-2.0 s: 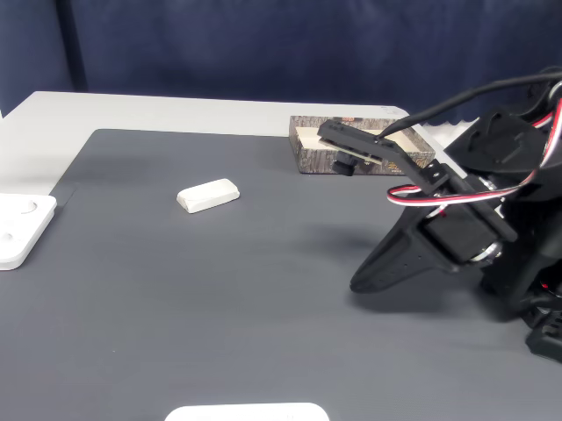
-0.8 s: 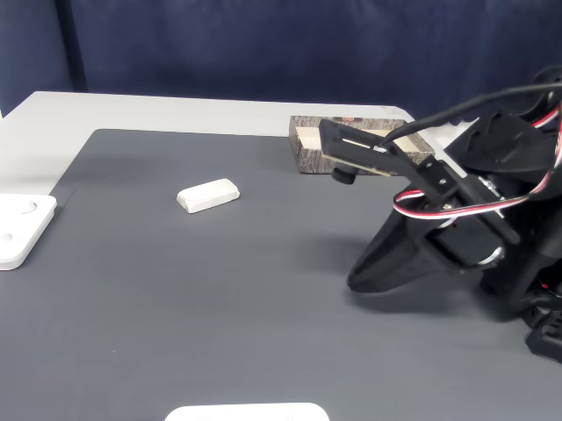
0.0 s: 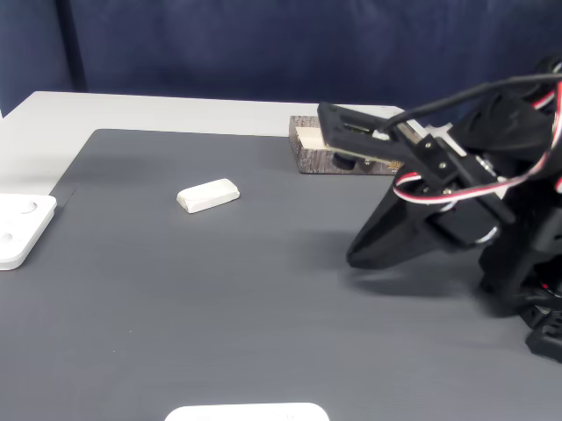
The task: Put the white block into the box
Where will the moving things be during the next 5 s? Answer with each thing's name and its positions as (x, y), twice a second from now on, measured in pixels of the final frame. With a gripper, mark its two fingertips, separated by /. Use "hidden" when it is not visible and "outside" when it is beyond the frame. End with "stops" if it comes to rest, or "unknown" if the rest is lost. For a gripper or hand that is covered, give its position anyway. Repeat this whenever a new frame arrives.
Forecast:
gripper: (356, 262)/(356, 262) (334, 209)/(334, 209) (268, 167)/(268, 167) (221, 163)/(221, 162) (188, 164)/(187, 164) (200, 161)/(200, 160) (204, 165)/(204, 165) (214, 168)/(214, 167) (202, 159)/(202, 158) (200, 165)/(200, 164) (191, 163)/(192, 161)

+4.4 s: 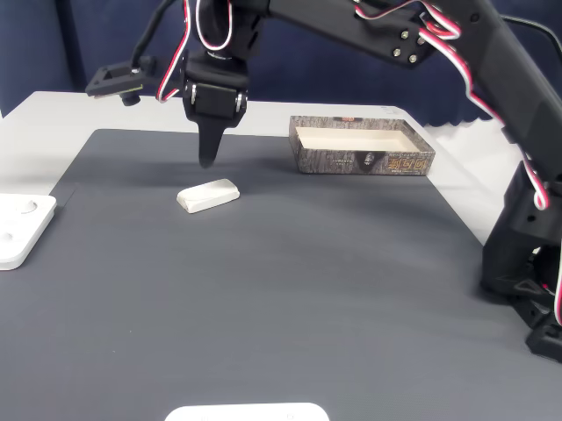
gripper: (201, 167)/(201, 167) (194, 161)/(194, 161) (191, 166)/(196, 153) (199, 172)/(208, 152) (199, 166)/(212, 145) (191, 174)/(207, 150) (189, 174)/(205, 147) (190, 179)/(203, 149) (189, 180)/(200, 148) (189, 180)/(200, 149) (192, 183)/(203, 155)

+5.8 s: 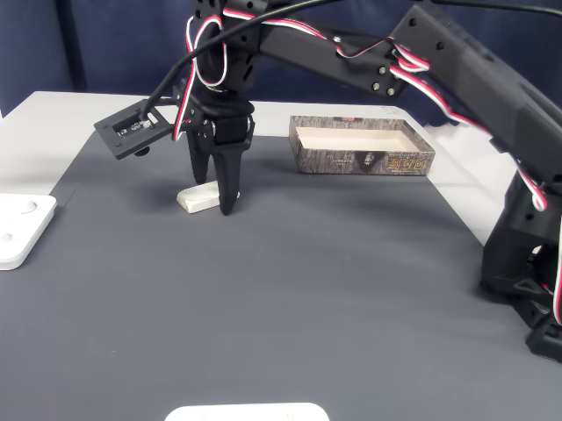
white block: (208, 196) (208, 196) (208, 196) (208, 196) (208, 196) (208, 196) (208, 196) (209, 196) (206, 167) (236, 138) (289, 122)
gripper: (195, 186)/(204, 163) (195, 187)/(203, 166) (195, 187)/(203, 169) (196, 187)/(203, 170) (200, 189)/(206, 175) (200, 189)/(205, 177) (202, 191)/(206, 182) (202, 191)/(206, 182) (200, 161)/(204, 153) (201, 122)/(205, 113) (247, 110)/(250, 102)

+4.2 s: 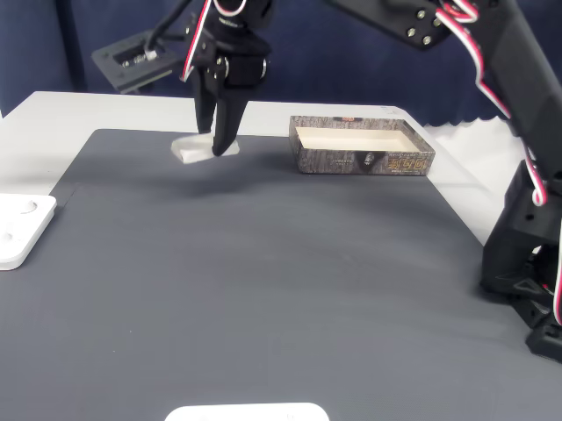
white block: (205, 147) (257, 131) (310, 115) (354, 119) (360, 131) (350, 136) (349, 138) (348, 143) stops
gripper: (200, 142)/(204, 133) (209, 117)/(213, 108) (289, 104)/(293, 97) (362, 99)/(372, 97) (349, 130)/(360, 128) (341, 126)/(351, 124) (341, 132)/(350, 129) (341, 132)/(358, 127) (342, 117)/(363, 111) (344, 80)/(361, 74) (349, 76)/(360, 71)

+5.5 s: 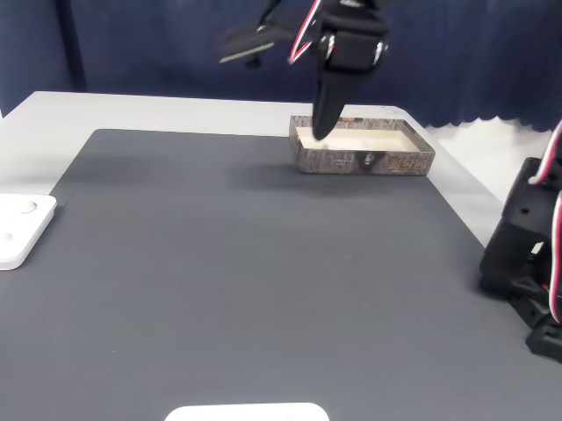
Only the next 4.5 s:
gripper: (316, 132)/(316, 132) (309, 254)/(308, 254) (354, 285)/(354, 285) (328, 261)/(327, 261) (330, 256)/(330, 256) (359, 293)/(359, 292) stops

